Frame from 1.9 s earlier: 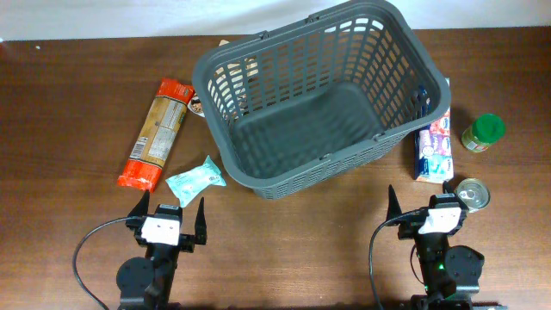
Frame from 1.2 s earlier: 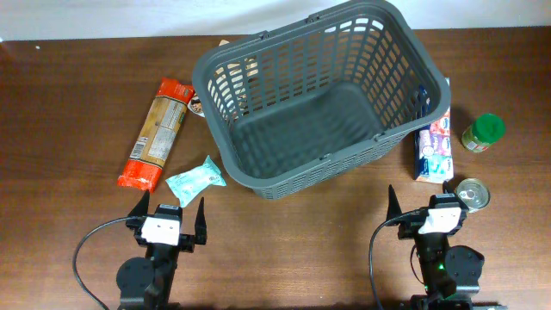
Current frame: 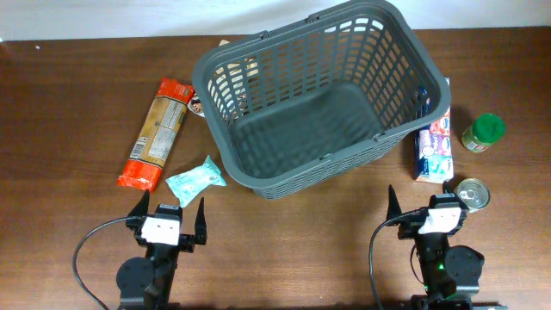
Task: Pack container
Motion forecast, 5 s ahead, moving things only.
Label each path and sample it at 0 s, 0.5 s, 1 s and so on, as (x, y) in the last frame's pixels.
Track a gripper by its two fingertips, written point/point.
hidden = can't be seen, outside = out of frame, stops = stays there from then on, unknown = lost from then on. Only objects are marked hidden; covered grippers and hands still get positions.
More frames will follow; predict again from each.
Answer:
grey plastic basket: (320, 100) (320, 100) (320, 100) (320, 100) (320, 100) (320, 100) (320, 100) (320, 100) (319, 97) (317, 91) (313, 84)
robot's left gripper: (155, 192)/(201, 199) (147, 193)/(195, 197) (164, 189)/(209, 197) (179, 171)/(220, 180) (161, 148)/(208, 155) (173, 131)/(218, 138) (205, 129)/(205, 129) (258, 190)/(258, 190) (279, 200)/(279, 200) (262, 169)/(262, 169) (245, 144)/(245, 144)
robot's right gripper: (393, 187)/(440, 182) (393, 186)/(440, 182) (397, 183)/(436, 186) (392, 189)/(428, 194) (401, 179)/(441, 193) (407, 155)/(451, 172) (433, 132)/(433, 132) (427, 106)/(427, 106) (429, 106)/(429, 106) (425, 127)/(425, 127) (405, 107)/(405, 107)

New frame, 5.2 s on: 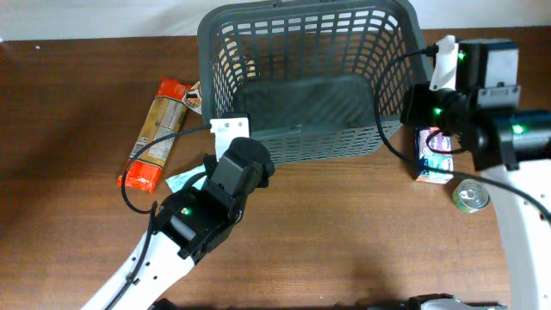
orange spaghetti packet: (156, 134) (156, 134) (156, 134) (156, 134) (156, 134) (156, 134) (156, 134) (156, 134) (158, 135) (158, 131) (138, 113)
robot's left gripper: (246, 144)/(246, 144) (247, 142)/(247, 142) (188, 122)/(188, 122) (133, 128)/(133, 128) (124, 138)/(171, 126) (103, 157)/(150, 145) (112, 135)/(155, 133) (142, 139)/(179, 142) (153, 138)/(172, 140) (154, 134)/(164, 135) (130, 50)/(130, 50)
robot's right gripper: (407, 94)/(407, 94) (394, 110)/(394, 110) (437, 93)/(437, 93) (506, 127)/(506, 127) (475, 118)/(532, 139) (463, 143)/(522, 157) stops

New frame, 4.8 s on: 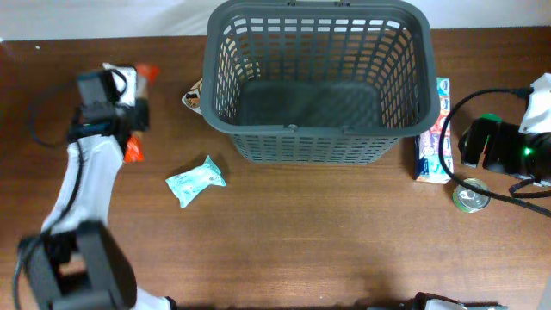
orange spaghetti packet: (138, 113) hidden (288, 39) (294, 67) (299, 95) (303, 117) stops
beige and brown pouch: (220, 79) (220, 79) (220, 79) (220, 79) (220, 79) (220, 79) (220, 79) (220, 79) (220, 78) (220, 75) (188, 29)
robot's left gripper: (130, 102)/(131, 102) (207, 21)/(207, 21) (286, 41)/(286, 41) (305, 33)/(305, 33) outside/(250, 21) (120, 14)/(163, 42) (176, 47)/(204, 69) (207, 62)/(234, 83) (212, 75)/(230, 88) (218, 79)/(218, 79) (167, 64)/(167, 64)

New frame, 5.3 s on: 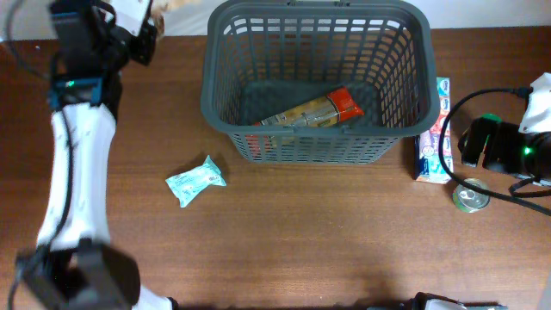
beige and brown pouch: (168, 2) (234, 21) (294, 56) (294, 72) (281, 101) stops
robot's left gripper: (146, 7)/(146, 7) (240, 40)/(240, 40) (271, 63)/(271, 63) (273, 55)/(280, 70) (209, 7)/(249, 53) (124, 77)/(169, 110) (130, 129)/(175, 161) (149, 156)/(185, 181) (159, 166)/(192, 188) (175, 165)/(203, 186) (192, 177)/(200, 184)
robot's right gripper: (463, 143)/(521, 156) (463, 143)/(521, 156) (463, 143)/(521, 156) (463, 143)/(521, 156) (463, 143)/(521, 156) (463, 142)/(521, 155) (462, 141)/(520, 154) (462, 140)/(520, 153) (462, 138)/(520, 151) (455, 143)/(511, 154) (454, 143)/(510, 154)

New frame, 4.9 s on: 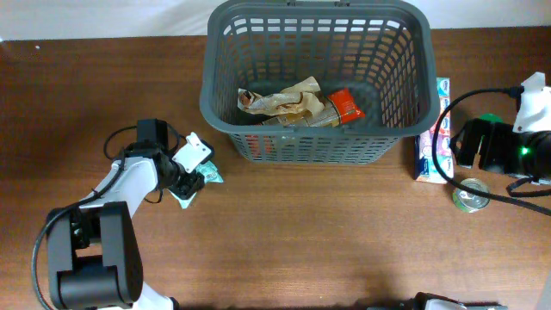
teal wipes packet: (195, 181) (187, 172) (213, 80) (298, 28) (383, 47) (401, 53) (394, 65) (371, 107) stops
robot's left gripper: (189, 175)/(202, 186) (187, 174)/(190, 176) (148, 43)/(152, 46) (308, 46)/(309, 50) (382, 37)/(384, 41) (395, 48)/(399, 50) (389, 49)/(419, 54) (380, 56)/(415, 81) (183, 54)/(230, 94) (119, 87)/(165, 120) (117, 86)/(164, 120)
robot's right gripper: (454, 143)/(510, 154) (454, 143)/(510, 154) (454, 143)/(510, 154) (454, 143)/(510, 154) (454, 143)/(510, 154) (454, 143)/(510, 154) (454, 143)/(510, 154) (454, 143)/(510, 154) (454, 143)/(510, 154) (453, 146)/(509, 157) (500, 125)/outside

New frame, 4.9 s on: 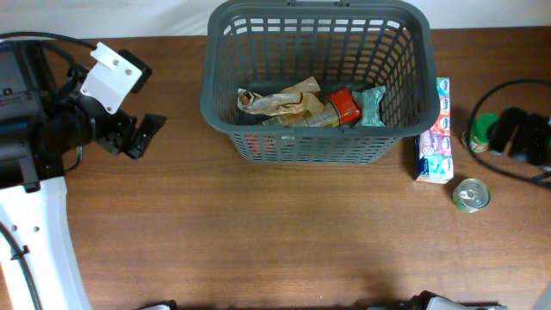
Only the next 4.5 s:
multicoloured tissue multipack: (434, 131) (434, 131) (434, 131) (434, 131) (450, 114) (478, 87) (480, 60) (381, 39) (330, 71) (312, 138)
robot's right gripper: (493, 131)/outside (488, 110)/(531, 116) (443, 128)/(480, 128) (419, 137)/(454, 136) (419, 142)/(438, 143) (430, 122)/(449, 124) (502, 42)/(526, 46) (381, 49)/(397, 29) (348, 86)/(351, 60) (348, 63)/(368, 16)

